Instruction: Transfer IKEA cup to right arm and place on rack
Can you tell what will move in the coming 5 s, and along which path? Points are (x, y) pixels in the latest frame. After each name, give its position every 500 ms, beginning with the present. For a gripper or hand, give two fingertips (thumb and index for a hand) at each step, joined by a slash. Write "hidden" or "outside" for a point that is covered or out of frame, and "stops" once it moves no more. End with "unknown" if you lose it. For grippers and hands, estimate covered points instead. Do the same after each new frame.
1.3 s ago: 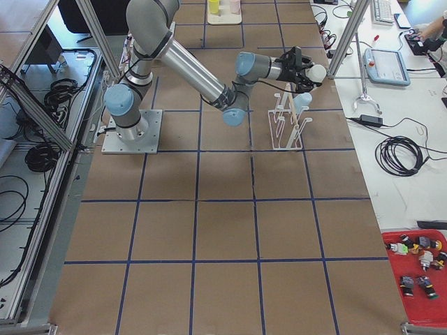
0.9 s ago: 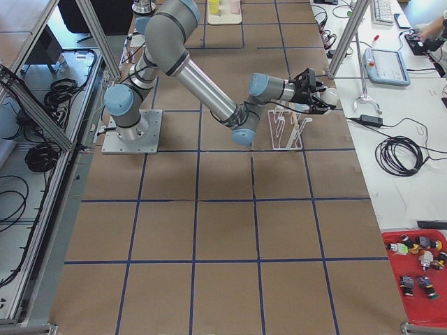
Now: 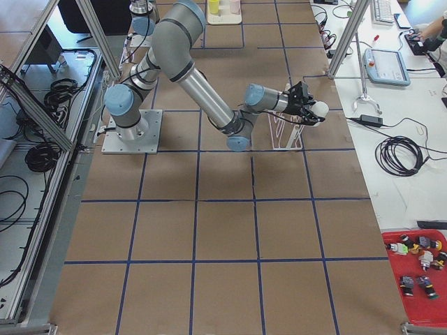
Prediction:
white cup: (318, 112) (314, 117) (309, 121) (305, 125) stops
robot's right gripper: (323, 106)/(325, 119) (317, 108)/(319, 120) (315, 105)/(318, 122) (320, 88)/(323, 106) (310, 66)/(312, 85) (273, 47)/(271, 65) (238, 37)/(235, 52) (227, 37)/(226, 51) stops

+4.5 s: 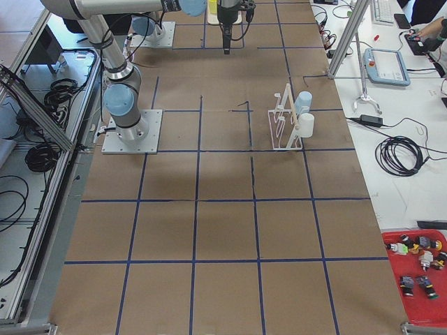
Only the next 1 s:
human hand: (415, 36)/(409, 37) (418, 32)/(414, 33) (422, 27)/(418, 29)

